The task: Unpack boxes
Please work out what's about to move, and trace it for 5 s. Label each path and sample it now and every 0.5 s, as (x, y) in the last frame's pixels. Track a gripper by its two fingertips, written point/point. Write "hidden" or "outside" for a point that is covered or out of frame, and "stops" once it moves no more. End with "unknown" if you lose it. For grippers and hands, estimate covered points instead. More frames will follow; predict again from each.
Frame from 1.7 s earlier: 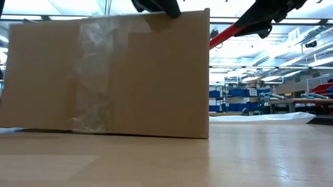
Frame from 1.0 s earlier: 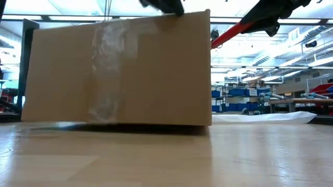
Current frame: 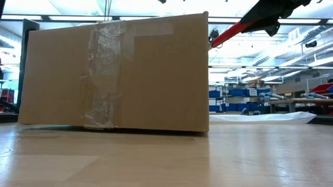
left gripper: (163, 3)/(161, 1) (164, 5)/(160, 8) (164, 7)/(159, 12) outside outside outside outside outside outside (182, 12)/(174, 15) (177, 10)/(170, 11)

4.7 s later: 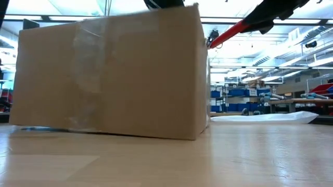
taped cardboard box: (117, 75) (120, 75) (122, 74) (121, 75) (119, 75) (129, 76) (152, 81) (137, 77) (121, 71) (144, 80) (142, 79)
red box cutter: (234, 30) (236, 29) (238, 27) (237, 29) (236, 30) (240, 30) (249, 32) (247, 30) hidden (249, 25) (250, 26)
white packing sheet: (263, 118) (267, 117) (270, 116) stops
left gripper: (182, 12)/(174, 15) (174, 8)/(168, 9) (166, 4)/(161, 4) (178, 10)/(172, 9) (193, 15)/(186, 13) (196, 18)/(190, 16) (199, 27)/(194, 24) (207, 18)/(201, 16) (232, 17)/(225, 15) (228, 32)/(223, 29) (234, 30)/(228, 29)
right gripper: (243, 22)/(241, 32) (245, 20)/(242, 31) (247, 19)/(244, 31) (246, 21)/(243, 31) (245, 22)/(242, 32) (248, 22)/(246, 32) (259, 23)/(256, 31) (255, 21)/(253, 31) (247, 22)/(245, 33) (253, 20)/(252, 28) (256, 20)/(255, 27)

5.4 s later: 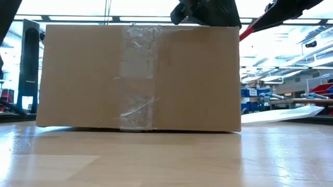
taped cardboard box: (140, 78) (139, 78) (136, 78) (137, 80) (137, 81) (137, 81) (137, 81) (142, 83) (148, 83) (151, 82) (151, 82)
red box cutter: (248, 31) (246, 30) (245, 32) (243, 31) (241, 31) (239, 32) (240, 33) (242, 34) (241, 29) (238, 21) (229, 16)
left gripper: (239, 30)/(233, 30) (240, 29)/(233, 29) (228, 16)/(219, 22) (214, 36)/(208, 36) (213, 39)/(208, 38) (215, 39)/(210, 38) (215, 39)/(210, 38) (212, 44)/(207, 42) (212, 31)/(206, 31) (207, 12)/(199, 17) (168, 20)/(162, 25)
right gripper: (252, 26)/(252, 32) (250, 26)/(250, 32) (247, 30)/(247, 35) (244, 30)/(245, 35) (241, 30)/(242, 34) (237, 34)/(238, 37) (237, 35)/(239, 39) (242, 33)/(243, 37) (246, 25)/(247, 29) (247, 14)/(248, 19) (238, 8)/(239, 16)

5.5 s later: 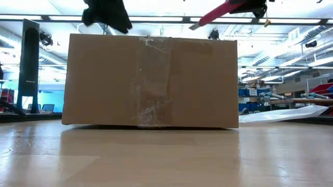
taped cardboard box: (151, 82) (150, 82) (149, 83) (148, 83) (151, 75) (151, 73) (150, 74) (140, 71) (139, 68) (130, 63) (155, 58)
red box cutter: (220, 11) (214, 15) (209, 19) (204, 23) (205, 15) (203, 11) (213, 16) hidden hidden hidden hidden
left gripper: (130, 28)/(125, 33) (128, 32)/(122, 35) (125, 35)/(119, 38) (123, 39)/(116, 40) (131, 15)/(124, 16) (135, 14)/(128, 14) (146, 18)/(136, 18) outside outside outside outside
right gripper: (230, 2)/(230, 13) (223, 6)/(224, 18) (216, 11)/(218, 22) (209, 16)/(212, 27) (206, 10)/(208, 21) (211, 4)/(212, 16) (219, 9)/(219, 22) (220, 5)/(221, 17) (232, 3)/(234, 13) outside outside

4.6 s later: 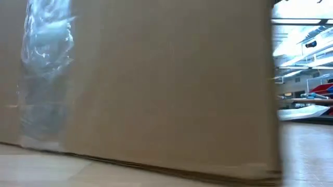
taped cardboard box: (127, 62) (161, 57) (166, 57) (140, 68) (124, 65) stops
right gripper: outside outside outside (250, 10)/(251, 22) outside (249, 0)/(248, 6) (284, 1)/(276, 11) (284, 8)/(277, 19) (284, 10)/(277, 22) (283, 11)/(276, 23) (282, 13)/(276, 24)

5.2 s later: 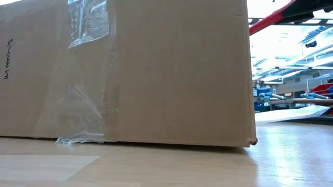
taped cardboard box: (125, 64) (121, 63) (112, 64) (94, 65) (97, 66) (102, 66) (94, 67) (98, 68) (99, 65) stops
red box cutter: (271, 20) (267, 17) (263, 19) (253, 21) (249, 22) (249, 22) (250, 20) (251, 18) hidden hidden hidden
right gripper: (281, 13)/(275, 24) (275, 11)/(270, 22) (272, 13)/(267, 23) (264, 16)/(259, 25) (256, 19)/(252, 28) (259, 18)/(250, 31) (281, 5)/(254, 32) (281, 3)/(256, 29) (260, 1)/(250, 6) outside outside

